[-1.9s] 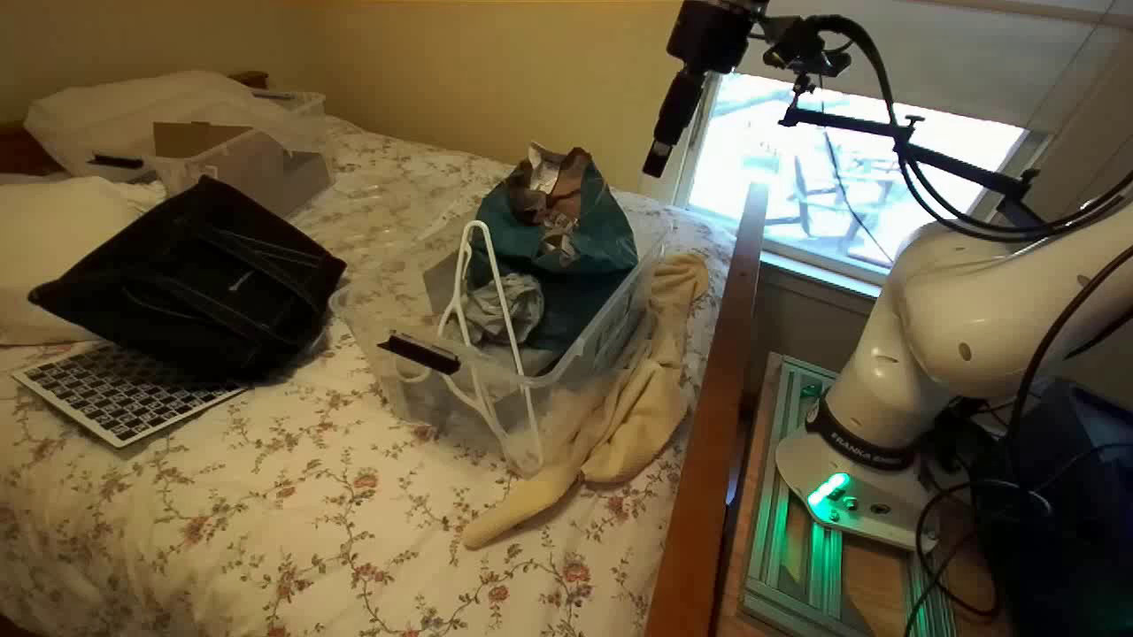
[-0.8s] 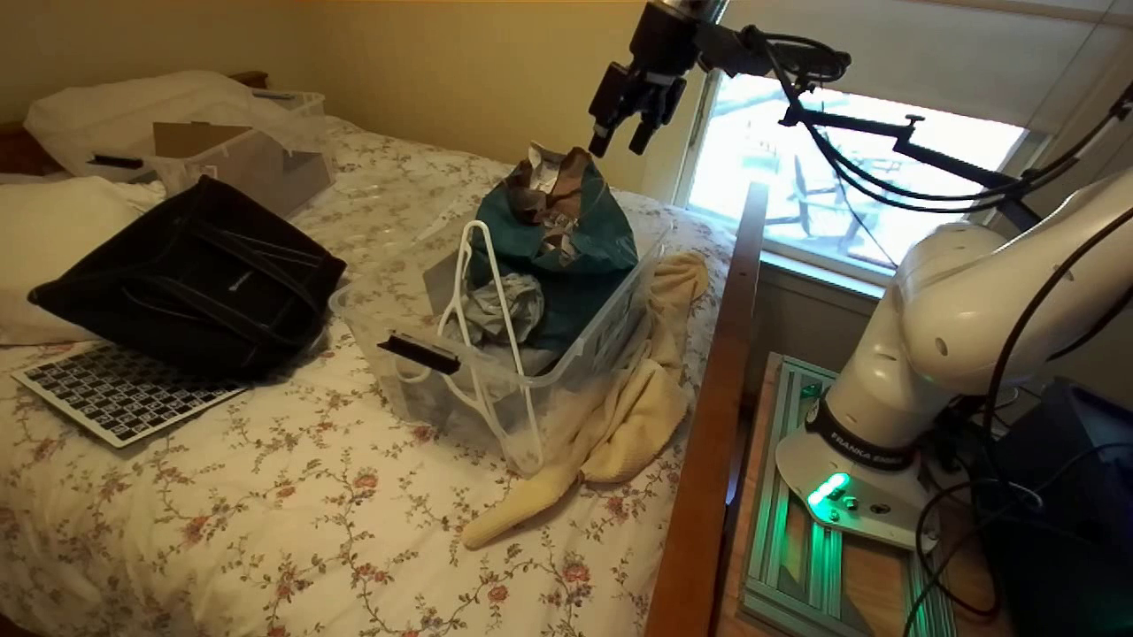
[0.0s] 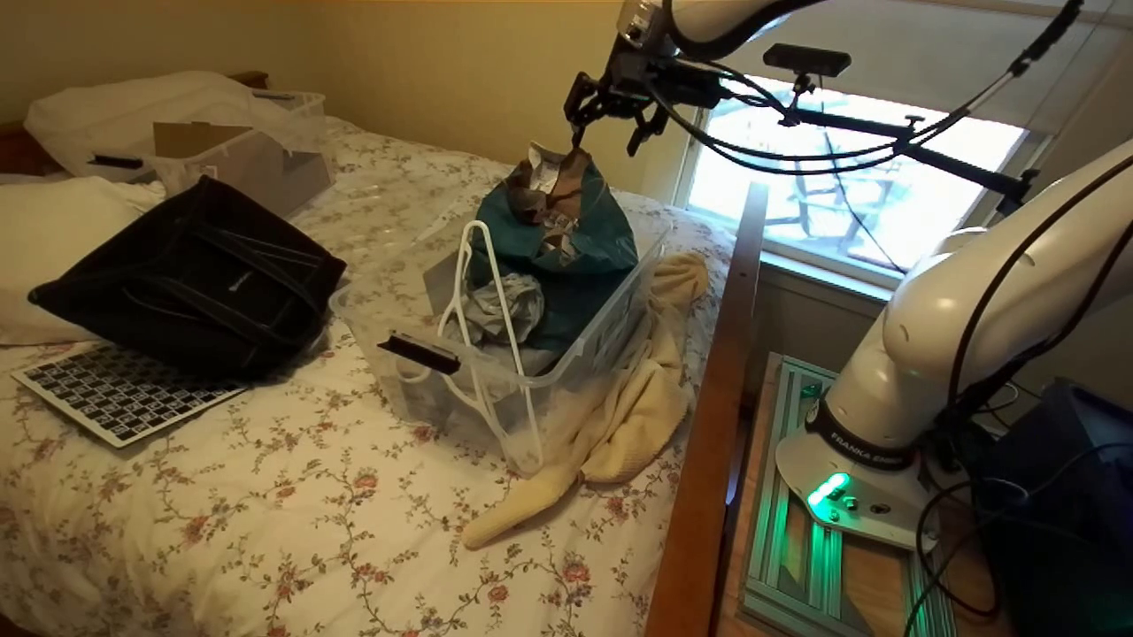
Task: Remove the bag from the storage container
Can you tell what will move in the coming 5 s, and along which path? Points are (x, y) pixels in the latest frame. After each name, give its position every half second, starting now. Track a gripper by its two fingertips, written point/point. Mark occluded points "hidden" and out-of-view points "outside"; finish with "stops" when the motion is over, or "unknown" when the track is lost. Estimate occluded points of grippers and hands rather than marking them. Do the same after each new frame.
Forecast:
gripper: (628, 151)/(577, 143) (649, 160)/(598, 153) (639, 163)/(588, 156) (632, 163)/(582, 155) (622, 175)/(574, 171) (615, 186)/(573, 184) (606, 190)/(576, 189) (593, 194)/(588, 193) (591, 194)/(589, 194) (588, 171)/(586, 171) (603, 172)/(578, 171)

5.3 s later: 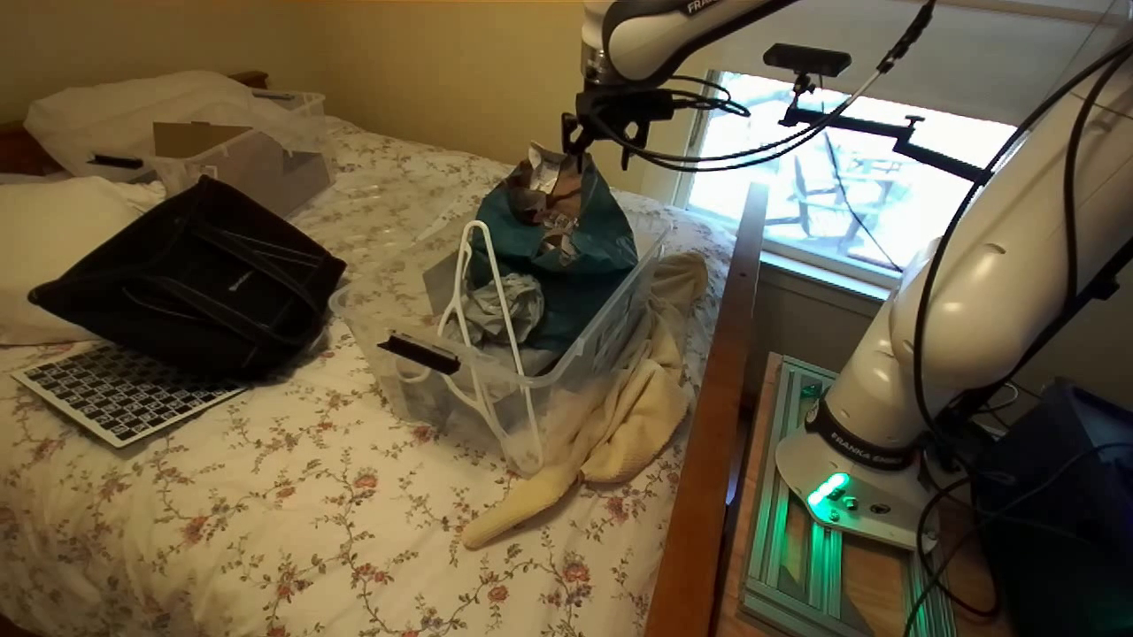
teal paper bag: (554, 248) (554, 248) (554, 248) (554, 248) (554, 248) (553, 248) (551, 248) (548, 247) (541, 244) (531, 237) (531, 226)
white plastic hanger: (489, 350) (489, 350) (489, 350) (489, 350) (489, 350) (489, 350) (487, 350) (485, 349) (482, 347) (471, 344) (466, 342)
gripper: (622, 165)/(581, 168) (629, 165)/(583, 176) (615, 174)/(591, 182) (602, 179)/(601, 180) (595, 195)/(594, 196) (598, 203)/(596, 203) (586, 187)/(584, 187) (551, 142)/(550, 141) (533, 107)/(531, 105) (532, 59)/(531, 57) (534, 27)/(533, 25)

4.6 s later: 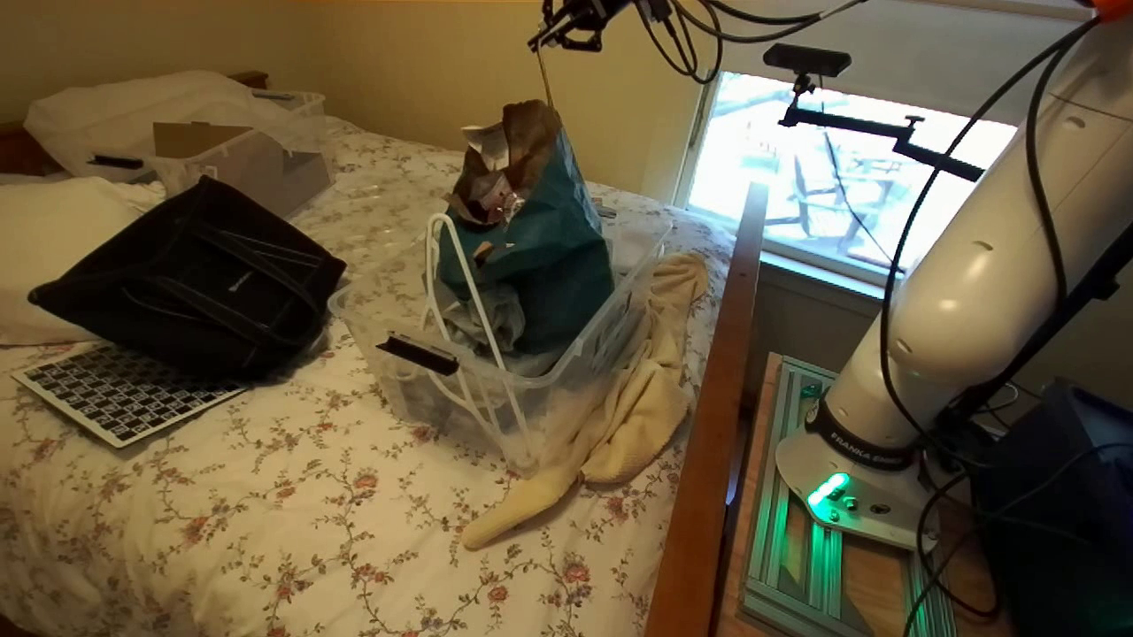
teal paper bag: (529, 235) (532, 224) (534, 212) (543, 196) (544, 154) (526, 129) (513, 111) (523, 108) (541, 103) (558, 88) (570, 83)
gripper: (532, 51)/(531, 49) (534, 21)/(533, 19) outside outside outside outside outside outside outside outside outside

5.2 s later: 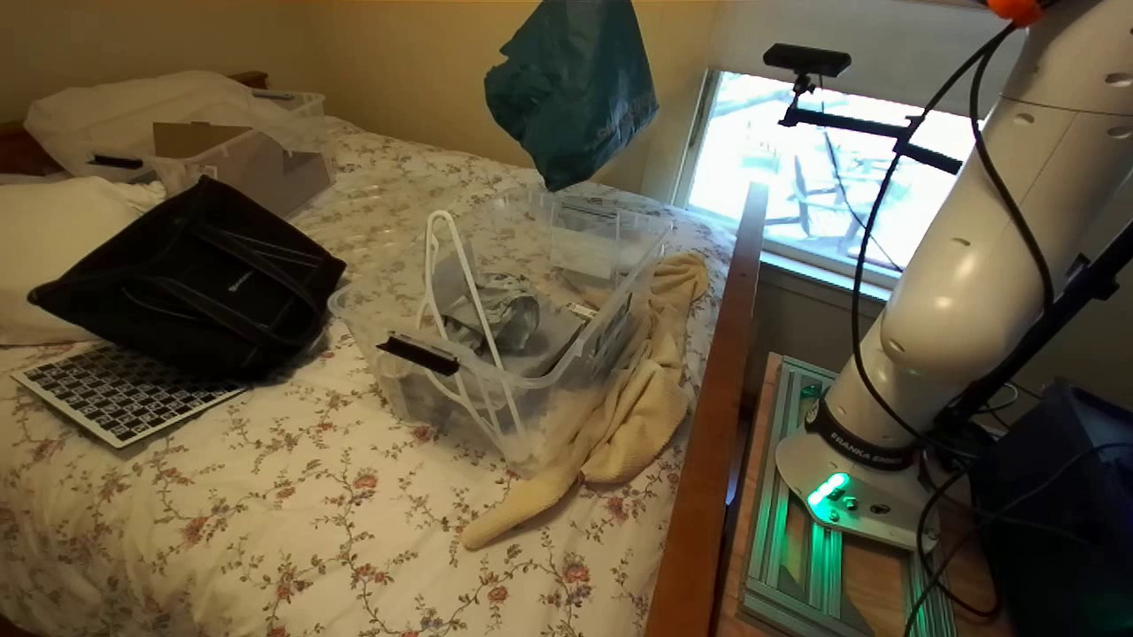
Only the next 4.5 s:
teal paper bag: (572, 85) (567, 106) (570, 131) (574, 147) (577, 163) (587, 179) (597, 196) stops
gripper: outside outside outside outside (614, 3)/outside (629, 33)/outside (640, 30)/outside (652, 39)/(622, 1) (670, 47)/(630, 23) (670, 53)/(629, 43)

